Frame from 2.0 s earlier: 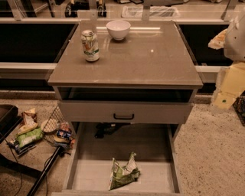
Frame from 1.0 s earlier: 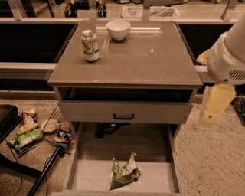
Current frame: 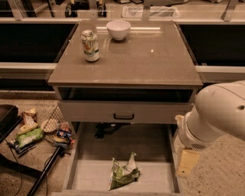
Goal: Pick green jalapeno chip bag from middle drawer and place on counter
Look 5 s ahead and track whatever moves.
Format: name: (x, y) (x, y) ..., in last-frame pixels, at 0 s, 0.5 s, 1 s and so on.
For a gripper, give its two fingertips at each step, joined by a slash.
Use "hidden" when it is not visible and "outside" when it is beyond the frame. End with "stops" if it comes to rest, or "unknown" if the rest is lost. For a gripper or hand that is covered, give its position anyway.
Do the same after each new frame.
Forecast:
green jalapeno chip bag: (124, 173) (124, 173) (124, 173) (124, 173) (124, 173) (124, 173) (124, 173) (124, 173) (124, 173) (122, 173) (121, 166)
robot gripper: (181, 178)/(176, 118) (175, 183)/(167, 125) (155, 194)/(143, 141) (137, 194)/(123, 153) (123, 194)/(108, 152) (122, 192)/(108, 149) (121, 188)/(107, 146) (125, 185)/(110, 145) (129, 183)/(114, 145) (124, 181)/(118, 159) (123, 172)/(119, 157)

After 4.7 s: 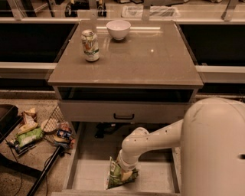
green jalapeno chip bag: (122, 173) (121, 162) (120, 150) (140, 124) (149, 104) (152, 68) (152, 37) (150, 28) (147, 30) (144, 33) (142, 46)
robot gripper: (123, 180)/(119, 164) (123, 167)/(119, 154) (123, 155)/(119, 143) (142, 129)/(140, 116) (152, 109)/(151, 96) (152, 73)/(153, 59) (151, 43)/(153, 29) (150, 34)/(152, 20) (147, 37)/(149, 23) (145, 39)/(146, 23) (143, 46)/(142, 23)

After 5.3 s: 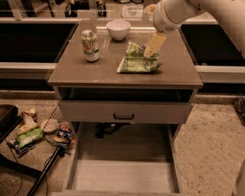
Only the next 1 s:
robot gripper: (146, 56)/(144, 14) (160, 40)/(156, 3) (189, 15)/(182, 0)

